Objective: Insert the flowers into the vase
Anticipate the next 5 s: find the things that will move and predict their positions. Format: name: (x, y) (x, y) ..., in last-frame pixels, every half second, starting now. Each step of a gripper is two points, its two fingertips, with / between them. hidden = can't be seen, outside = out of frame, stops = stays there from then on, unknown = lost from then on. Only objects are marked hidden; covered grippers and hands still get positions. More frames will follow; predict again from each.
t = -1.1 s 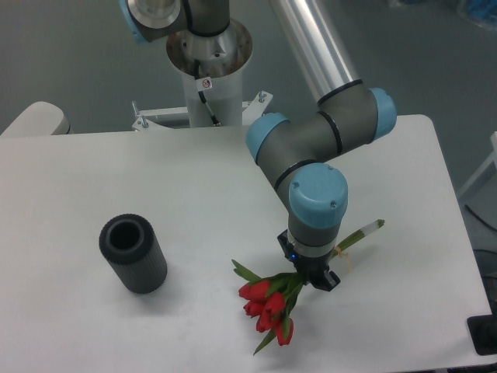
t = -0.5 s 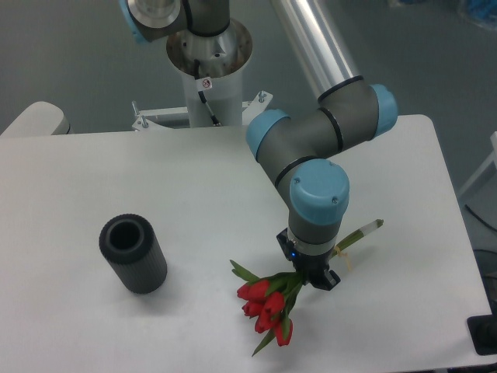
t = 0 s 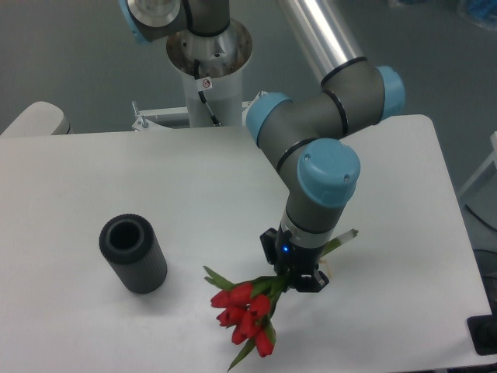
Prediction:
red tulip bouquet: (268, 295) (221, 298) (157, 279) (112, 251) (96, 211) (91, 191) (87, 197) (99, 214) (103, 221) (111, 232) (110, 239)
gripper: (285, 286)/(280, 282) (240, 287)/(235, 282) (175, 277)/(169, 271) (129, 255)/(124, 247) (116, 229)/(112, 221) (95, 197)/(90, 189) (94, 212)/(90, 204) (109, 227)/(105, 218) (115, 236)/(109, 221) (124, 245)/(108, 207) (136, 247)/(115, 203)

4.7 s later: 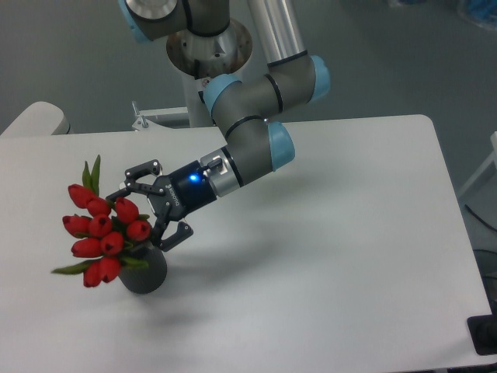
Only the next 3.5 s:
gripper: (129, 246)/(110, 202) (159, 248)/(135, 205) (219, 261)/(188, 220) (267, 271)/(232, 235) (313, 279)/(276, 248) (336, 282)/(300, 251) (336, 284)/(305, 250) (339, 287)/(313, 250)

